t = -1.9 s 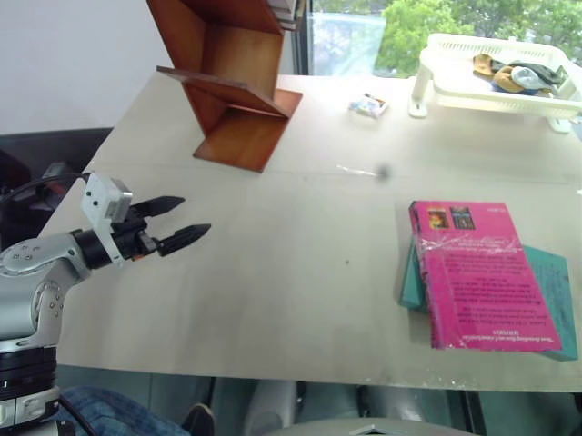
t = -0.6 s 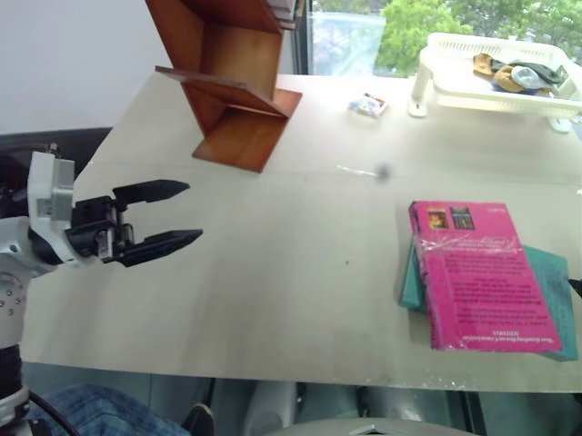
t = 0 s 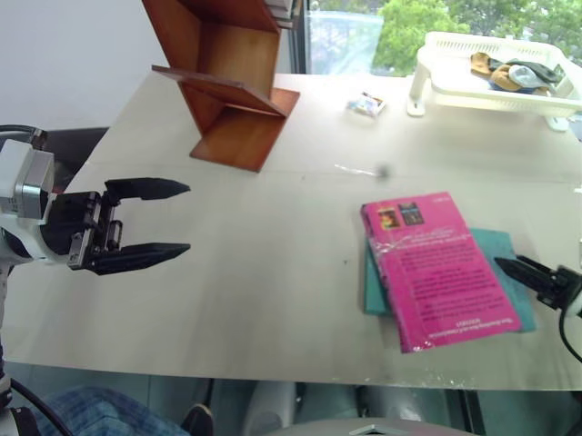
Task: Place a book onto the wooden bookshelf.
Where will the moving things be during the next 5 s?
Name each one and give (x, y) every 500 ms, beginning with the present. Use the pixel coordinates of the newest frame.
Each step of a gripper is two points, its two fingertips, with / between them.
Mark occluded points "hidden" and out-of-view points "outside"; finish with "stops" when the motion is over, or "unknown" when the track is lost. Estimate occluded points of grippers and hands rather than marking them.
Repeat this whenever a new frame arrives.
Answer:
pink book: (434, 272) (397, 263) (389, 262) (382, 260) (358, 258) (348, 256) (352, 255) stops
teal book: (444, 275) (409, 262) (402, 259) stops
left gripper: (191, 188)/(191, 246) (193, 193)/(194, 249) (194, 194)/(195, 249) (196, 195)/(198, 249) (196, 197)/(200, 249) (193, 196)/(199, 247) (212, 214)/(219, 253) (271, 237)/(278, 253) (306, 259)/(314, 258) (316, 258)/(324, 253) (316, 261)/(321, 257)
right gripper: (494, 258)/(516, 256) (448, 234)/(466, 229) (470, 260)/(480, 239) (442, 296)/(451, 265) (408, 301)/(414, 268) (400, 305)/(404, 272) (487, 292)/(491, 254) (560, 270)/(557, 217) outside (580, 291)/(578, 236) outside

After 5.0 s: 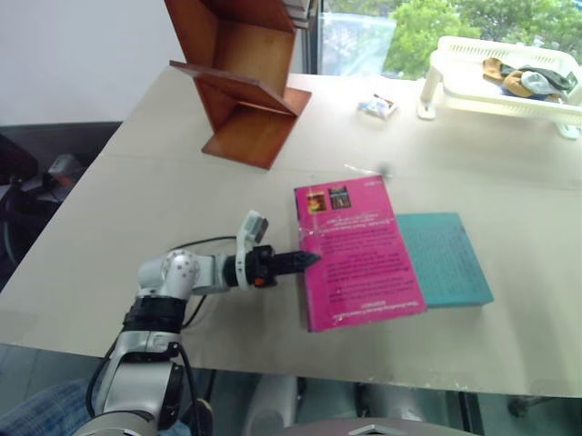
pink book: (355, 253) (363, 130) (364, 46) (302, 33) (249, 44) (235, 53) (231, 56) (227, 59) stops
left gripper: (316, 261)/(321, 257) (316, 173)/(322, 173) (297, 56)/(300, 76) (254, 28)/(255, 50) (218, 34)/(216, 54) (209, 43)/(205, 63) (209, 44)/(203, 66) (208, 45)/(201, 69) (191, 24)/(183, 73) (210, 74)/(224, 125) (232, 205)/(246, 240)

